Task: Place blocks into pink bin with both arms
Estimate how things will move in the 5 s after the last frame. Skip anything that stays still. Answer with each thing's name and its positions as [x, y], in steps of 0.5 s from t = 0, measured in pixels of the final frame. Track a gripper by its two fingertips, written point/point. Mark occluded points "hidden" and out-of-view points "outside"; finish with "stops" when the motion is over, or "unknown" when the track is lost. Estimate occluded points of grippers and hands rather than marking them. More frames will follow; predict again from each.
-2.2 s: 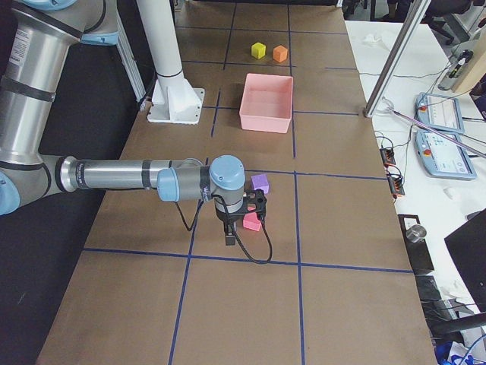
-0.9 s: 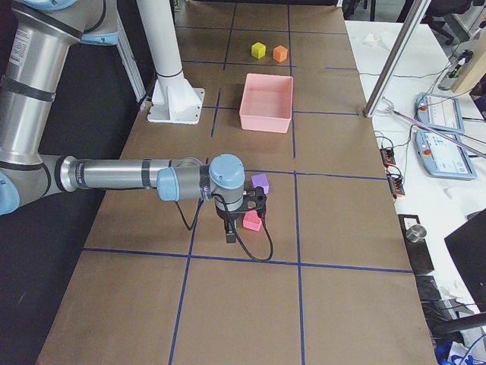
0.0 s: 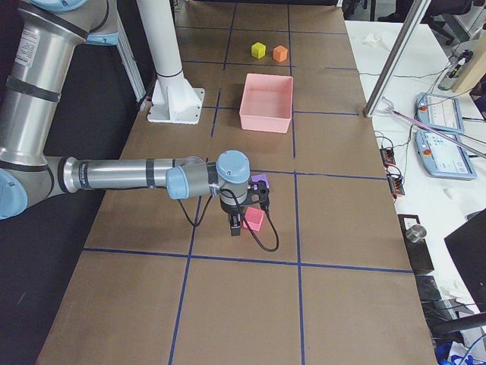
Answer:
pink-red cube: [253, 219] [253, 219] [253, 219] [253, 219] [253, 219] [253, 219] [252, 210] [252, 200] [252, 187] [253, 153] [255, 120]
robot's left gripper: outside outside outside outside outside outside outside outside outside [261, 6]/[260, 9] [269, 20]/[263, 25]
robot's right gripper: [232, 207]/[236, 231] [240, 196]/[251, 214] [241, 200]/[258, 212] [245, 208]/[265, 217] [246, 211]/[267, 220] [245, 211]/[265, 221] [243, 213]/[263, 223] [244, 213]/[257, 221] [247, 178]/[257, 188] [256, 130]/[261, 141] [255, 98]/[255, 109]

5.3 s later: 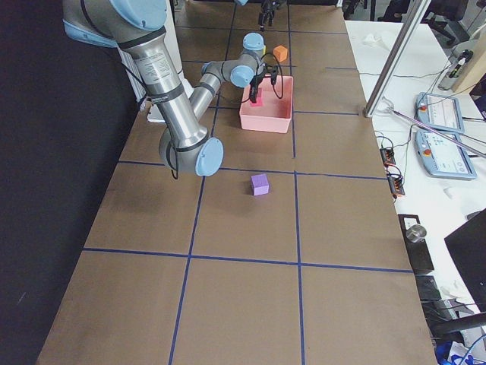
pink-red cube: [256, 97] [254, 111] [254, 111] [254, 111] [254, 111] hidden hidden [254, 111] stops
purple cube: [260, 184] [260, 184] [260, 184] [260, 184] [260, 184] [260, 184] [260, 184] [260, 184] [260, 185] [261, 175] [265, 148]
yellow cube: [258, 50] [258, 50] [258, 50] hidden hidden hidden [266, 59] [267, 71] [262, 83] [258, 91] [257, 94]
robot's left gripper: [269, 27]/[262, 32] [267, 35]/[258, 41] [263, 41]/[254, 47] [261, 45]/[252, 51] [260, 49]/[254, 53] [263, 52]/[259, 55] [268, 57]/[266, 59] [269, 70]/[267, 73] [263, 84]/[261, 87] [257, 90]/[255, 95] [257, 88]/[253, 95]
robot's right gripper: [256, 93]/[254, 103] [256, 94]/[253, 105] [257, 90]/[253, 104] [258, 88]/[254, 102] [262, 98]/[258, 114] [260, 133]/[258, 150] [255, 162]/[257, 179] [256, 171]/[261, 188] [256, 174]/[262, 190] [254, 176]/[260, 192] [257, 172]/[261, 182]

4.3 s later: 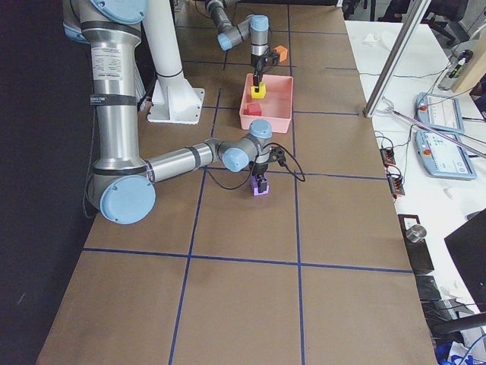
purple cube: [260, 186] [263, 159] [267, 132] [270, 105] [269, 100] [270, 105] [271, 112] stops
robot's left gripper: [259, 89]/[257, 93] [256, 91]/[253, 97] [260, 79]/[256, 86] [270, 60]/[266, 66] [278, 46]/[271, 51] [283, 39]/[274, 44] [287, 40]/[277, 45] [287, 45]/[278, 50] [286, 48]/[278, 53] [282, 52]/[274, 57] [281, 56]/[275, 60]
robot's right gripper: [254, 176]/[260, 192] [256, 176]/[260, 187] [260, 154]/[264, 165] [269, 105]/[269, 116] [269, 97]/[268, 106] [271, 106]/[268, 114] [271, 105]/[268, 118] [269, 95]/[266, 109] [269, 91]/[265, 106] stops

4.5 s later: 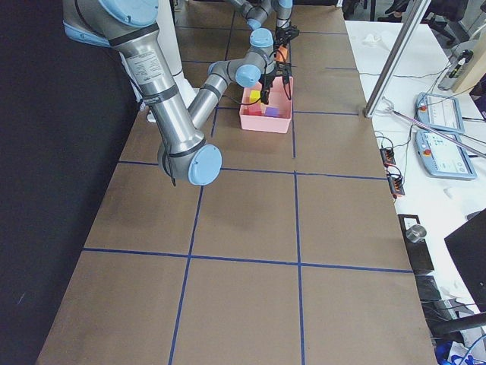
orange cube: [280, 53] [280, 57] [280, 60] [279, 66] [277, 78] [276, 89] [274, 99] stops
robot's left gripper: [283, 52]/[274, 57] [281, 56]/[275, 60] [284, 58]/[280, 61] [278, 71]/[276, 74] [275, 89]/[273, 93] [275, 94]/[273, 99] [275, 92]/[272, 99] [273, 83]/[269, 89] [270, 60]/[266, 64] [273, 28]/[267, 33] outside/[270, 5]
robot's right gripper: [270, 88]/[266, 104] [269, 90]/[265, 106] [263, 102]/[260, 120] [259, 117]/[258, 134] [259, 120]/[257, 137] [259, 120]/[257, 138] [259, 121]/[257, 138] [259, 123]/[257, 141] [255, 139]/[255, 159] [247, 168]/[248, 190] [237, 198]/[238, 222]

